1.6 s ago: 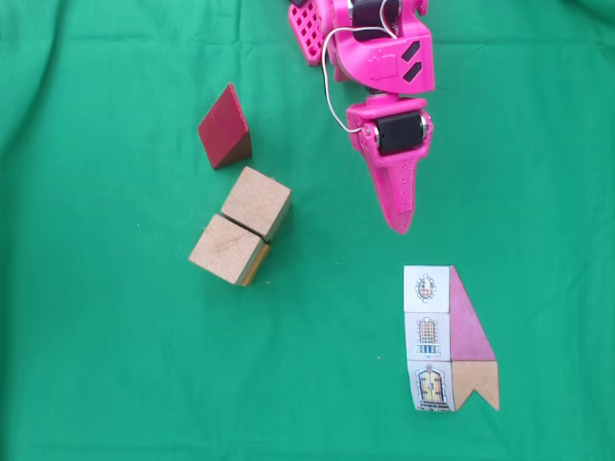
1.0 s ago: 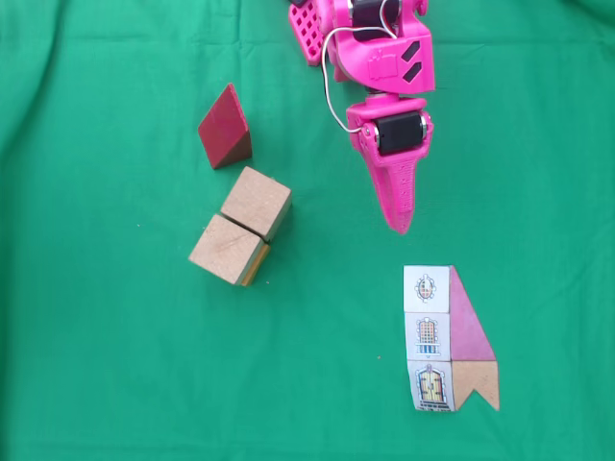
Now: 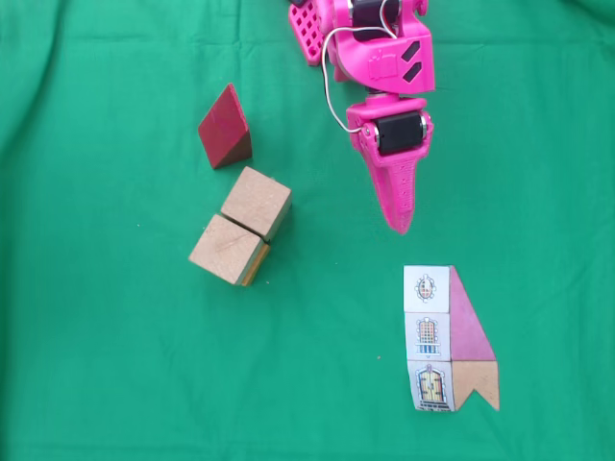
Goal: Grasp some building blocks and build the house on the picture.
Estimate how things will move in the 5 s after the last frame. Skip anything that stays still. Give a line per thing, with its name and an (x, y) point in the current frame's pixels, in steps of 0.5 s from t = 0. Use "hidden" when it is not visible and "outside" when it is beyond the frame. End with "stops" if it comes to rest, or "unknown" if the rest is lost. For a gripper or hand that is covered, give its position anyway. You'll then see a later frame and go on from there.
pink gripper: (395, 229) (402, 233) (410, 237) (356, 277) (278, 320) (240, 334) (236, 315) (231, 304) (231, 287) (218, 255) (219, 253)

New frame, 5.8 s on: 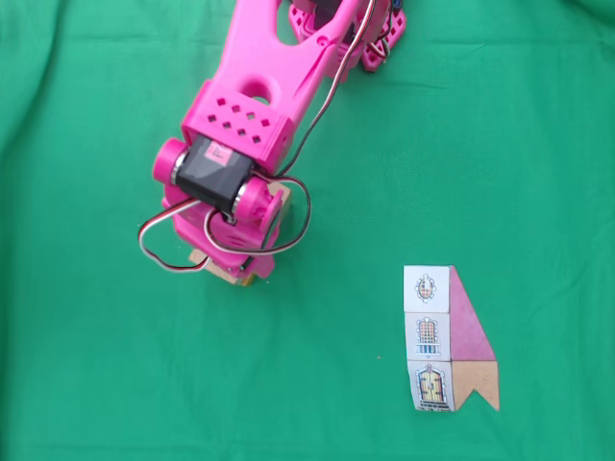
plain wooden cube: (228, 250) (228, 250) (228, 250) (228, 250) (228, 250) (228, 250) (228, 250) (221, 248) (216, 246) stops
pink gripper: (221, 252) (214, 258) (209, 259) (204, 250) (196, 242) (193, 236) stops

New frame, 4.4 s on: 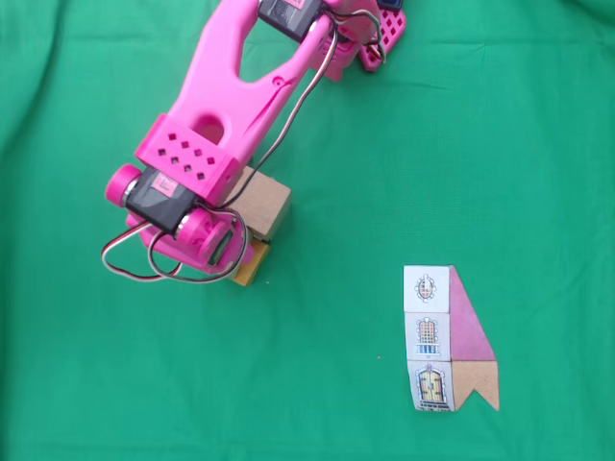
plain wooden cube: (216, 246) (216, 246) (209, 251) (202, 255) (216, 228) (230, 210) (237, 206) (242, 204) (250, 197) (255, 192) (255, 190)
pink gripper: (197, 235) (197, 235) (188, 239) (180, 242) (191, 212) (204, 194) (212, 191) (216, 190) (224, 183) (228, 177) (228, 177)

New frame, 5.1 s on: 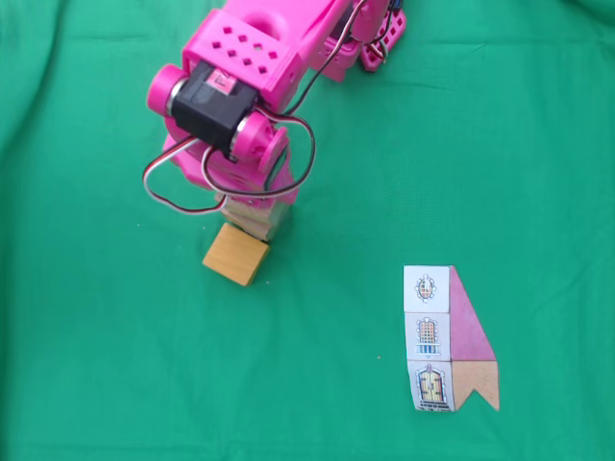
pink gripper: (228, 177) (228, 177) (223, 169) (201, 145) (157, 96) (165, 73) (183, 74) (190, 84) (200, 97) (203, 101) (214, 99)

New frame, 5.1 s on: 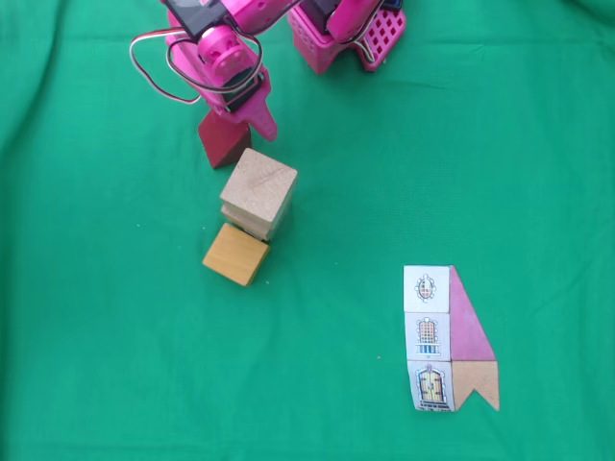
red triangular block: (226, 130) (226, 130) (226, 130) (226, 130) (226, 130) (226, 130) (226, 130) (226, 130) (224, 131) (215, 137) (187, 130)
pink gripper: (217, 98) (217, 98) (223, 102) (223, 102) (223, 102) (223, 102) (223, 102) (223, 101) (221, 101) (214, 103) (193, 93)

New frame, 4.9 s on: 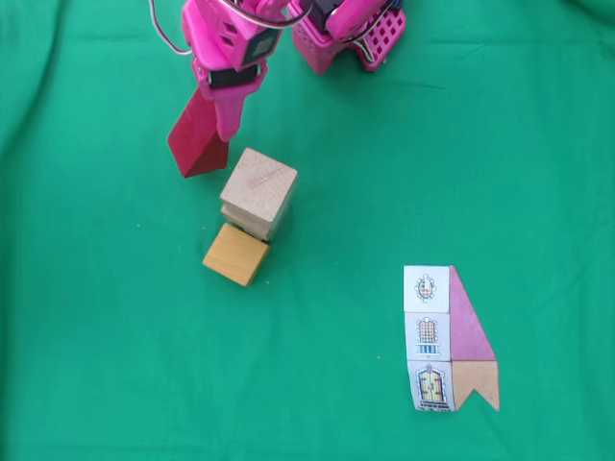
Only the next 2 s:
red triangular block: (200, 134) (134, 114) (73, 135) (94, 237) (160, 297)
pink gripper: (203, 96) (152, 78) (94, 99) (103, 197) (158, 258)

